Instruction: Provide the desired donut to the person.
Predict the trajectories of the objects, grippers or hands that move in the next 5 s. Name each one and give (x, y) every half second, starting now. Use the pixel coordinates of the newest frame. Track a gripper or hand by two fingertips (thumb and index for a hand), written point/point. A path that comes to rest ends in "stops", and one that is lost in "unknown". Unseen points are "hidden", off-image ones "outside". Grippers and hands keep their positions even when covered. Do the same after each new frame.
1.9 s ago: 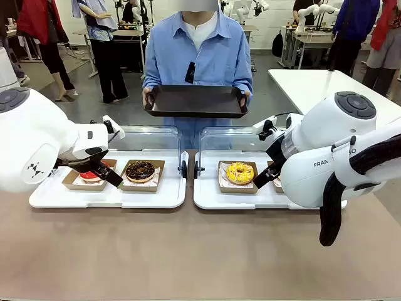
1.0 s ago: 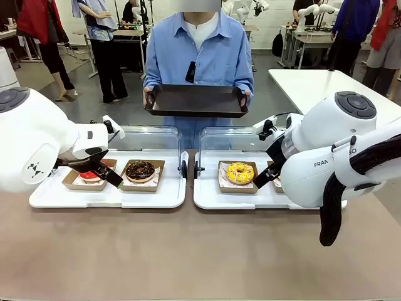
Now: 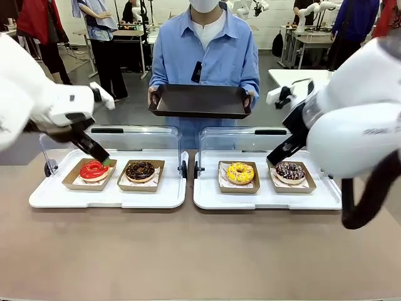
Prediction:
black serving tray: (200, 101) (206, 102) (203, 101) (200, 100) (197, 100) (196, 100) (195, 100) (193, 100) (190, 99) (189, 100) (185, 100)
hand on the left: (155, 90)/(154, 103) (162, 90)/(160, 103) (159, 89)/(158, 103) (156, 88)/(156, 102) (153, 87)/(154, 101) (152, 88)/(153, 102) (151, 88)/(153, 103) (150, 89)/(150, 101) (147, 88)/(147, 100) (146, 88)/(147, 100) (143, 90)/(143, 102)
hand on the right: (249, 92)/(246, 105) (254, 93)/(251, 107) (251, 92)/(249, 106) (249, 92)/(246, 105) (246, 92)/(243, 105) (245, 91)/(242, 104) (244, 91)/(241, 104) (243, 90)/(241, 102) (246, 86)/(244, 99) (235, 84)/(234, 93) (241, 105)/(232, 123)
robot's left gripper: (108, 167)/(88, 151) (83, 132)/(60, 114) (83, 132)/(60, 115) (80, 126)/(68, 118) (23, 105)/(38, 104) outside/(14, 94) outside/(2, 93) stops
robot's right gripper: (291, 151)/(268, 165) (327, 132)/(300, 150) (328, 132)/(301, 151) (325, 125)/(308, 136) (372, 114)/(384, 116) outside outside outside stops

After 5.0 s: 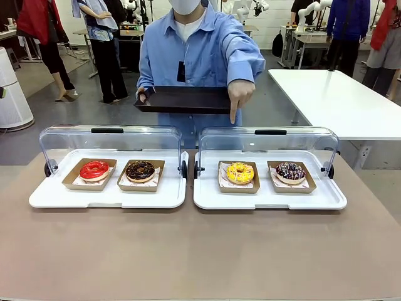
hand on the left: (143, 90)/(143, 102) (138, 91)/(139, 103) (134, 93)/(136, 104) (138, 92)/(139, 103) (141, 91)/(142, 102) (143, 91)/(143, 102) (144, 90)/(145, 102) (146, 90)/(147, 101) stops
robot's right gripper: outside outside outside outside (355, 116)/(371, 124) (315, 133)/(320, 146) (291, 151)/(295, 166) (291, 150)/(296, 166) (284, 147)/(289, 165) (250, 156)/(253, 177) (241, 172)/(243, 192)

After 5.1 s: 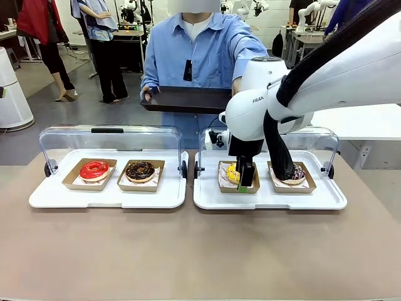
hand on the right: (243, 103)/(236, 120) (243, 104)/(236, 120) (243, 104)/(236, 120) (243, 104)/(236, 120) (243, 104)/(236, 120) (243, 104)/(236, 120) (243, 104)/(236, 120) (245, 104)/(237, 120) (246, 102)/(240, 116) (242, 98)/(239, 111) (242, 99)/(239, 112)
robot's right gripper: (239, 173)/(241, 192) (239, 171)/(240, 191) (237, 171)/(237, 190) (226, 179)/(224, 200) (224, 180)/(222, 200) (225, 181)/(223, 200) (223, 187)/(223, 198) (224, 189)/(224, 197) (223, 192)/(224, 193) (227, 193)/(227, 194) (224, 186)/(224, 186)

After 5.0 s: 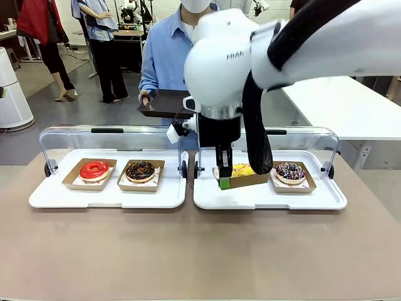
yellow donut in paper box: (241, 174) (244, 139) (239, 121) (240, 120) (240, 120) (240, 120) (236, 104) (226, 95) (223, 97) (223, 102) (222, 107)
black serving tray: (189, 105) (187, 104) (187, 103) (185, 100) (185, 110) stops
hand on the left: (147, 92)/(147, 104) (145, 91)/(143, 103) (142, 91)/(142, 103) (137, 86)/(136, 100) (129, 94)/(128, 111) (128, 95)/(127, 112) (128, 95)/(127, 112) (130, 94)/(128, 112) stops
hand on the right: (242, 99)/(239, 112) (240, 98)/(238, 112) (235, 95)/(239, 109) (237, 93)/(242, 106) (240, 98)/(246, 114) (240, 100)/(246, 115) (242, 99)/(246, 115) (247, 98)/(246, 115) stops
robot's right gripper: (224, 186)/(224, 186) (225, 153)/(225, 153) (220, 134)/(220, 134) (222, 132)/(222, 132) (221, 132)/(221, 133) (221, 132)/(221, 133) (218, 114)/(218, 115) (207, 101)/(207, 101) (206, 103)/(206, 103) (207, 110)/(207, 110) (207, 105)/(204, 117)

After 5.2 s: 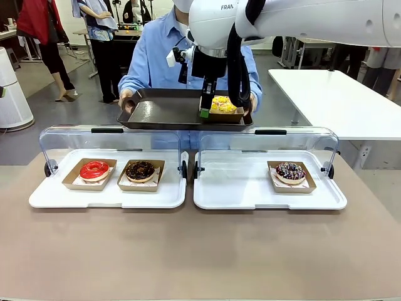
yellow donut in paper box: (221, 108) (220, 108) (219, 108) (219, 107) (221, 100) (223, 95) (224, 99) stops
black serving tray: (185, 110) (184, 110) (182, 110) (183, 110) (188, 102) (192, 97) (196, 100) (198, 101) stops
hand on the left: (131, 93)/(130, 111) (129, 94)/(128, 111) (128, 95)/(126, 112) (128, 95)/(127, 112) (134, 89)/(134, 105) (141, 85)/(141, 100) (150, 89)/(149, 102) (152, 90)/(152, 103) (153, 89)/(152, 102) (153, 89)/(152, 102) (150, 87)/(151, 101)
hand on the right: (248, 97)/(245, 114) (246, 97)/(244, 114) (244, 97)/(242, 114) (243, 96)/(242, 114) (243, 90)/(243, 106) (242, 86)/(244, 101) (241, 89)/(242, 103) (241, 89)/(244, 104) stops
robot's right gripper: (206, 106)/(203, 117) (206, 102)/(202, 118) (210, 98)/(207, 113) (268, 83)/(272, 101) (312, 114)/(322, 134) (314, 124)/(324, 145) (314, 123)/(324, 144) (318, 118)/(331, 136) (362, 109)/(377, 128) outside outside

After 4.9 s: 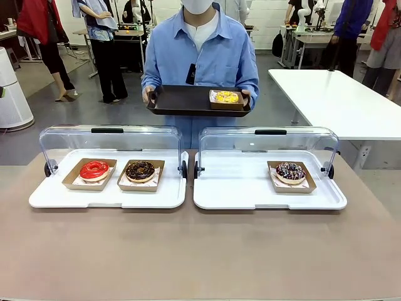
yellow donut in paper box: (227, 100) (228, 98) (227, 98) (227, 98) (224, 98) (219, 99) (215, 100) (220, 99) (225, 99) stops
black serving tray: (199, 101) (201, 100) (200, 100) (200, 99) (197, 99) (192, 101) (189, 102) (193, 101) (198, 101) stops
hand on the left: (153, 88)/(153, 102) (138, 82)/(142, 97) (138, 90)/(136, 106) (132, 108)/(144, 126) (131, 108)/(143, 126) (126, 108)/(139, 125) (122, 108)/(136, 125) (124, 109)/(138, 125) (127, 110)/(140, 125) stops
hand on the right: (243, 91)/(245, 104) (244, 90)/(246, 103) (243, 90)/(245, 103) (243, 89)/(245, 102) (240, 89)/(241, 102) (235, 90)/(237, 103) (231, 90)/(233, 103) (235, 90)/(238, 103) (240, 91)/(243, 104) stops
robot's left gripper: outside/(2, 93) outside/(2, 93) outside/(2, 93) outside/(2, 93) outside/(2, 93) outside/(3, 90) (16, 92)/(41, 68) (74, 173)/(99, 146) (90, 188)/(113, 162) (89, 190)/(113, 163) (108, 199)/(129, 174)

